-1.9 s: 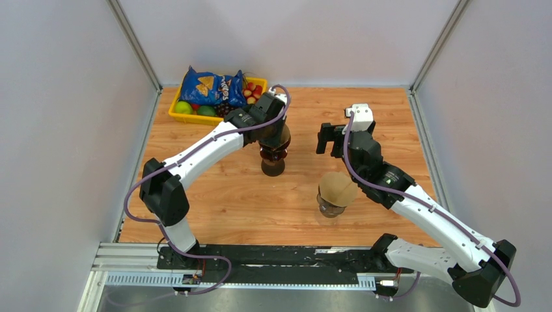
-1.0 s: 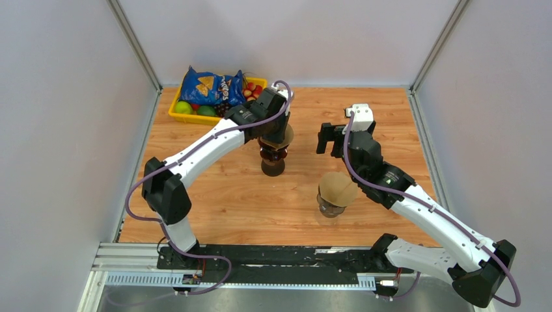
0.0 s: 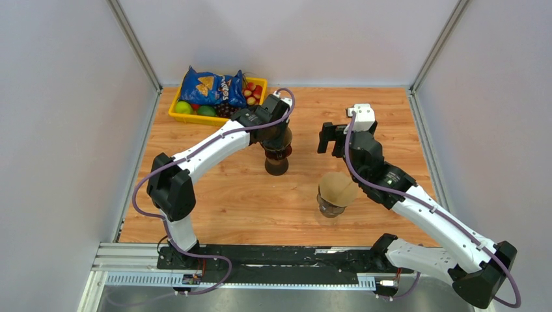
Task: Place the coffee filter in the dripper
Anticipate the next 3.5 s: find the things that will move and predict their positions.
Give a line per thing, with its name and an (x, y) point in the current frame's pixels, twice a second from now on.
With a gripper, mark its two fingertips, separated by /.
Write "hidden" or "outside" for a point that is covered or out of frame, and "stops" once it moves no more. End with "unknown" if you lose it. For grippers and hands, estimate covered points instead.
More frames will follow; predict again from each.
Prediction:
robot's left gripper: (278, 145)/(281, 146) (278, 145)/(280, 146) (279, 143)/(281, 144) (280, 140)/(285, 142) (278, 139)/(286, 142) (280, 140)/(285, 142) (281, 136)/(288, 139) (280, 131)/(288, 135)

